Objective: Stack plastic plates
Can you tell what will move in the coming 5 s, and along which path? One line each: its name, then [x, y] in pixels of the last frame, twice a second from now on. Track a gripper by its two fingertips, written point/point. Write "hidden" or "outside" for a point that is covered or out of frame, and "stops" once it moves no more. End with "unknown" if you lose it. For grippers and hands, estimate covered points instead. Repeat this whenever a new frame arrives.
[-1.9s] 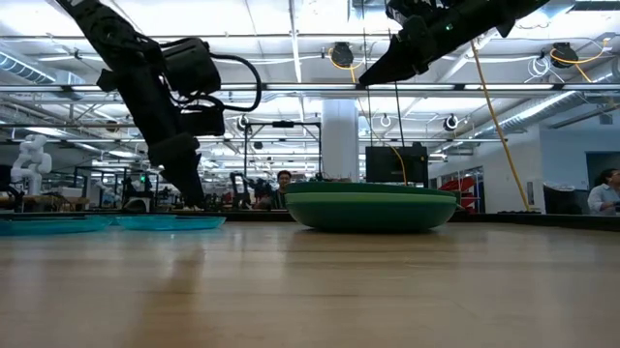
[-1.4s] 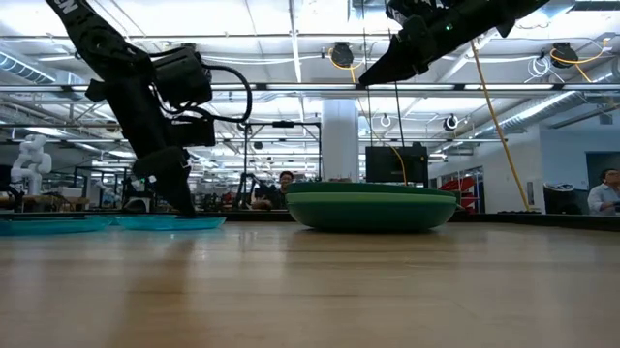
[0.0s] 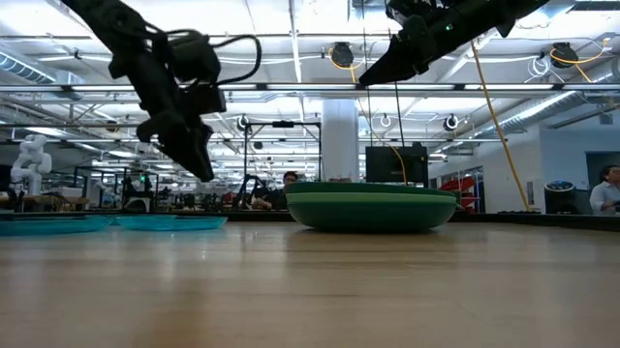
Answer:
translucent blue plate with label: [171, 223] [171, 223] [171, 223] [171, 223] [173, 223] [178, 223] [185, 223] [192, 223] [196, 215] [203, 200] [206, 206]
robot's left gripper: [212, 179]/[208, 180] [210, 188]/[209, 188] [211, 196]/[209, 197] [210, 219]/[207, 222] [210, 223]/[206, 226] [206, 224]/[205, 225] [201, 216]/[201, 216] [202, 215]/[202, 215] [205, 195]/[205, 195] [210, 168]/[210, 168] [212, 146]/[212, 146]

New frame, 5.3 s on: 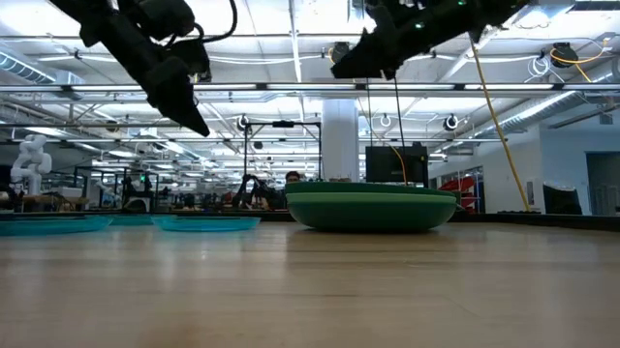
robot's left gripper: [209, 134]/[209, 134] [199, 148]/[199, 148] [190, 166]/[189, 166] [187, 181]/[178, 181] [190, 204]/[181, 209] [187, 209]/[177, 216] [186, 209]/[177, 217] [188, 207]/[180, 215] [188, 208]/[180, 215] [182, 211]/[174, 218] [176, 214]/[170, 220]
robot's right gripper: [333, 72]/[336, 75] [299, 88]/[303, 92] [299, 106]/[302, 109] [309, 116]/[311, 117] [333, 128]/[333, 129] [358, 147]/[356, 148] [348, 112]/[346, 113] [350, 115]/[348, 116] [349, 112]/[347, 113] [349, 114]/[347, 114] [353, 126]/[350, 125]

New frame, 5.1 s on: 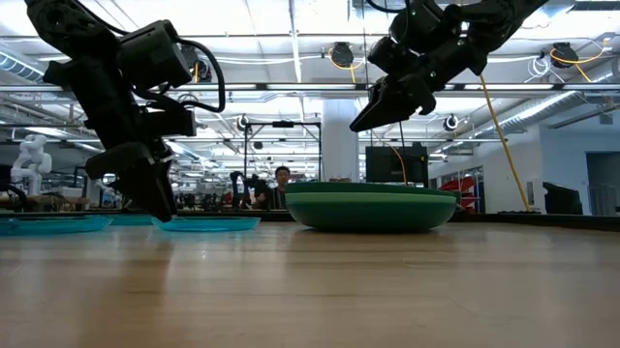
translucent blue plate with label: [206, 223] [206, 223] [206, 223] [206, 223] [206, 223] [206, 223] [207, 223] [208, 223] [208, 221] [206, 215] [204, 209]
robot's right gripper: [354, 128]/[352, 128] [354, 128]/[351, 127] [354, 128]/[351, 127] [352, 125]/[349, 124] [350, 123]/[348, 122] [350, 123]/[348, 123] [350, 123]/[348, 123] [347, 119]/[346, 120] [344, 114]/[343, 116] stops

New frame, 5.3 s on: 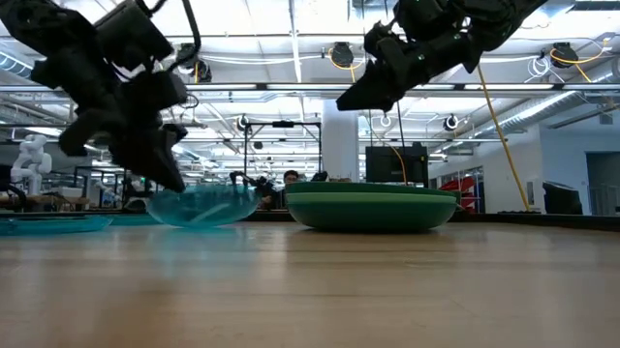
translucent blue plate with label: [203, 206] [209, 182] [215, 158] [218, 153] [222, 144] [225, 144] [225, 144] [248, 125] [275, 119] [302, 116] [333, 127]
robot's left gripper: [183, 190]/[183, 190] [196, 126]/[196, 126] [196, 124]/[196, 124] [196, 124]/[196, 124] [202, 116]/[201, 116] [202, 115]/[202, 115] [204, 114]/[203, 114] [222, 92]/[222, 92] [238, 64]/[238, 64] [282, 88]/[282, 88] [325, 103]/[325, 103]
robot's right gripper: [338, 104]/[339, 108] [314, 62]/[314, 65] [280, 67]/[280, 68] [248, 83]/[248, 83] [261, 101]/[259, 100] [260, 112]/[256, 109] [259, 112]/[257, 110] [277, 100]/[275, 98] [303, 70]/[300, 69] [337, 50]/[334, 51] [376, 73]/[372, 76]

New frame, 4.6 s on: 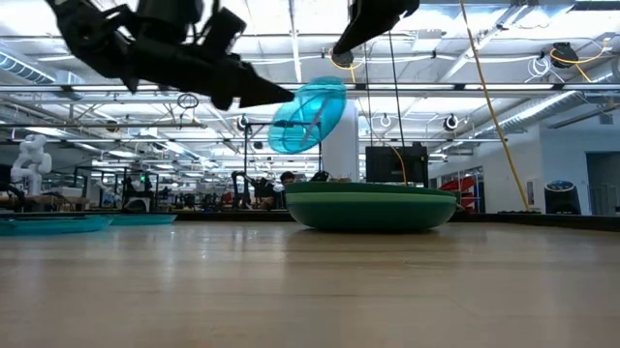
translucent blue plate with label: [307, 115] [339, 130] [359, 160] [360, 189] hidden hidden hidden hidden hidden hidden hidden
robot's left gripper: [293, 95]/[293, 95] [333, 107]/[333, 107] [350, 131]/[350, 131] [344, 136]/[346, 136] [275, 75]/[274, 74] [187, 128]/[189, 129] [181, 174]/[183, 175] [163, 197]/[167, 198] [163, 197]/[169, 198] [154, 214]/[166, 218] [157, 221]/[168, 226]
robot's right gripper: [338, 52]/[336, 53] [388, 77]/[385, 80] [416, 86]/[414, 90] [405, 86]/[405, 90] [361, 96]/[362, 100] [338, 82]/[338, 84] [349, 103]/[348, 103] [363, 65]/[362, 66] stops

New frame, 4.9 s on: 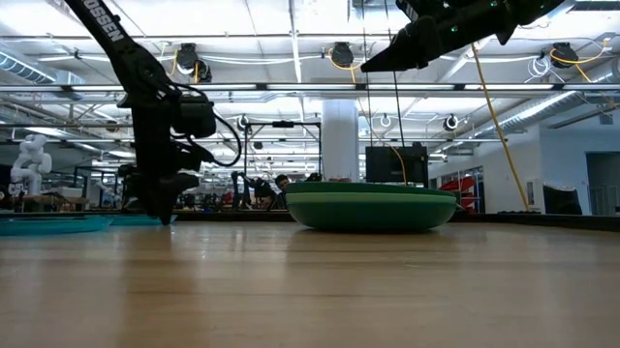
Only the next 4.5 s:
translucent blue plate: [134, 219] [140, 219] [146, 219] [164, 214] [215, 182] [284, 126] [324, 130] [340, 141] [349, 155] [376, 186]
robot's left gripper: [156, 221]/[167, 226] [163, 222]/[169, 224] [168, 221]/[170, 222] [181, 209]/[181, 209] [217, 188]/[217, 188] [277, 114]/[277, 114] [320, 117]/[320, 117] [337, 136]/[337, 137] stops

